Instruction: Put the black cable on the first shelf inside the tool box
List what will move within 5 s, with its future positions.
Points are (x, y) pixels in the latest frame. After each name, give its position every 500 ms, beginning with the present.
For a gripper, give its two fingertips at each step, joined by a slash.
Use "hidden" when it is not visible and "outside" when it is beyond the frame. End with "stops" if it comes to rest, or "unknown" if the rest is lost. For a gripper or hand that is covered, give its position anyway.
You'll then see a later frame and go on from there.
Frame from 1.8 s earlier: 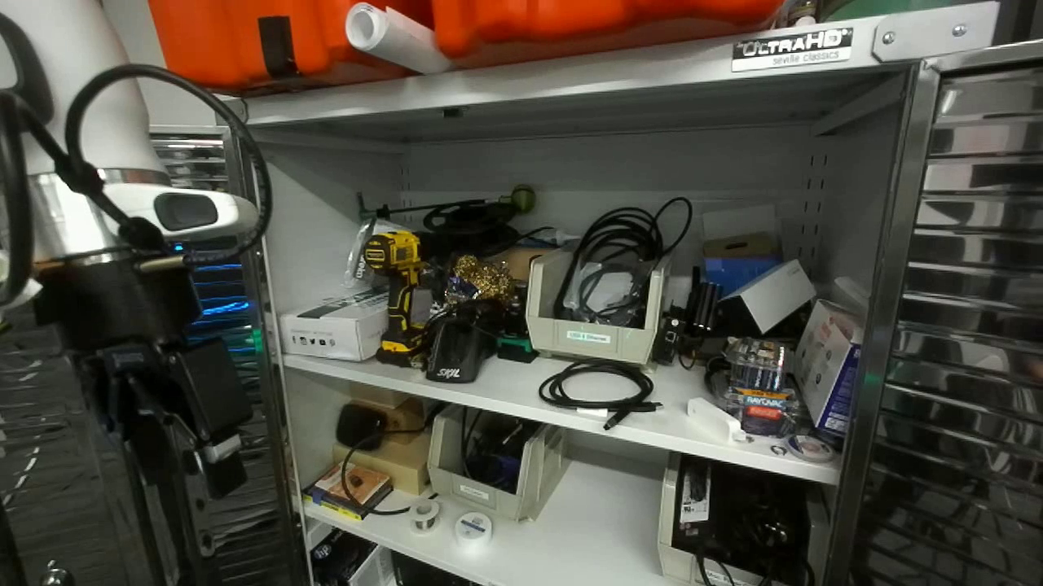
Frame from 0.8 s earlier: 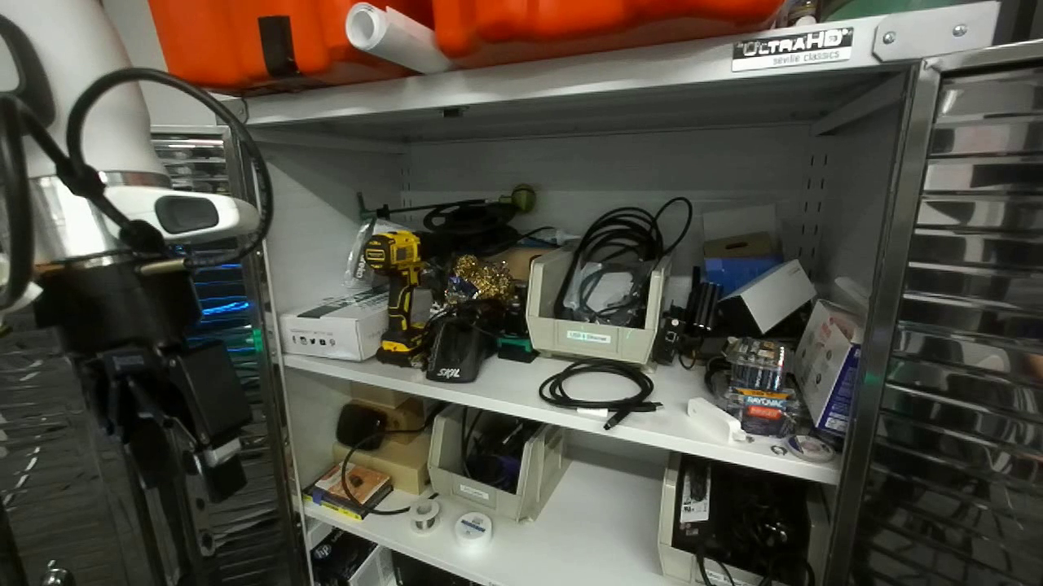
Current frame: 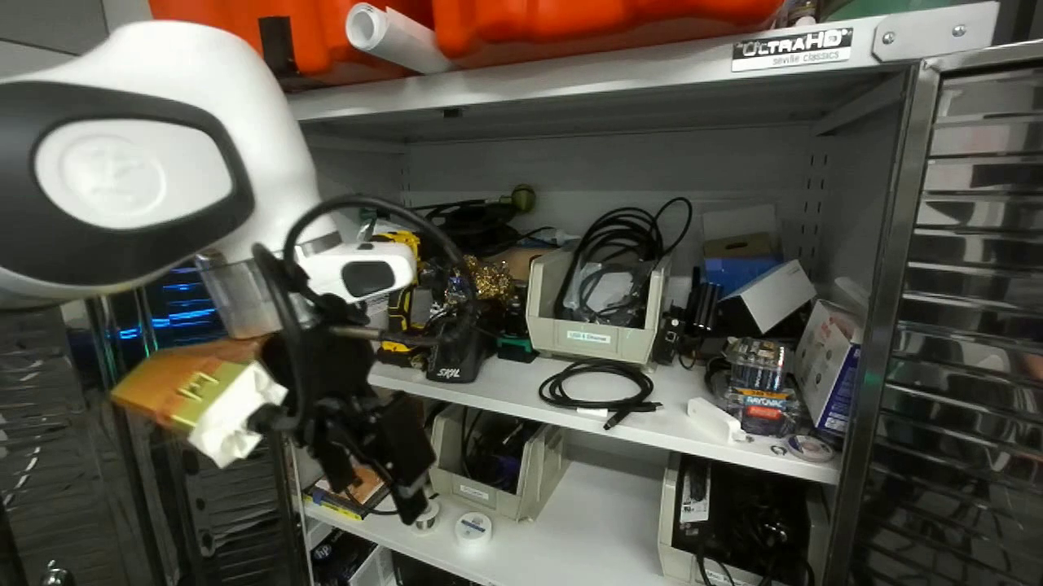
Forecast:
gripper: (411, 510)/(345, 486) (544, 538)/(479, 487) (611, 475)/(550, 432) (613, 465)/(553, 424) (611, 471)/(551, 429) (626, 455)/(568, 417) (639, 424)/(588, 389) (648, 403)/(599, 371) (642, 418)/(594, 387) (633, 418)/(608, 404) (615, 418)/(604, 412)

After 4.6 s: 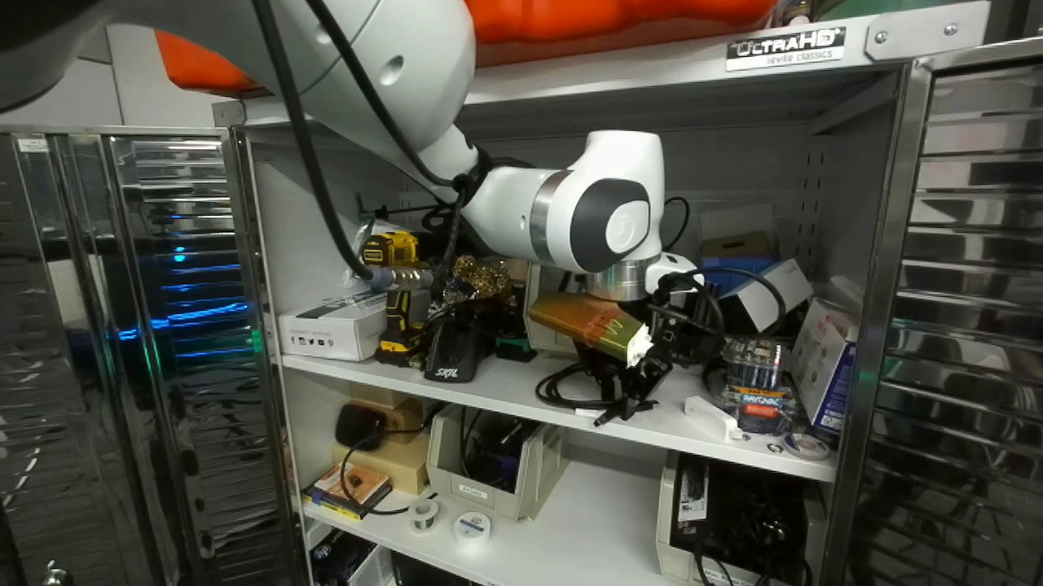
coiled black cable: (595, 391) (577, 389) (574, 381) (558, 374) (543, 366) (539, 351) (561, 319) (593, 291) (636, 300) (662, 316) (653, 303)
gripper: (630, 418)/(610, 408) (614, 419)/(603, 413) (611, 407)/(600, 401) (597, 380)/(588, 373) (567, 376)/(557, 369) (578, 388)/(568, 381) (610, 361)/(601, 352) (603, 295)/(595, 286) (635, 304)/(626, 296) (627, 298)/(618, 291) (613, 291)/(604, 286)

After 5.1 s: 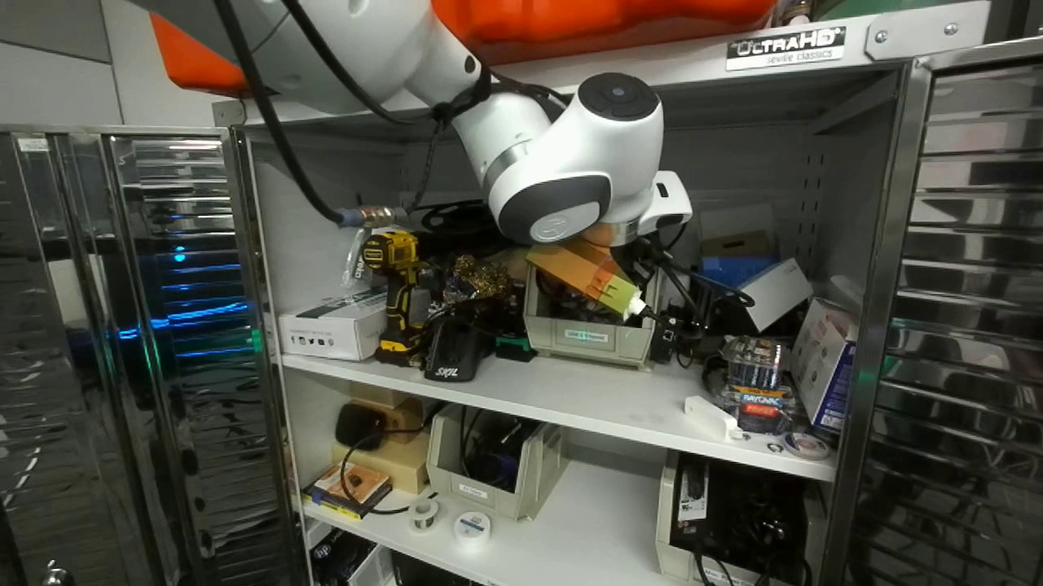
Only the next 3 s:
coiled black cable: (650, 300) (637, 289) (621, 283) (608, 285) (604, 288) stops
gripper: (612, 292)/(602, 286) (615, 297)/(604, 292) (636, 293)/(596, 284) (632, 292)/(582, 281) (605, 315)/(553, 299) (566, 351)/(512, 330) (493, 400)/(437, 368)

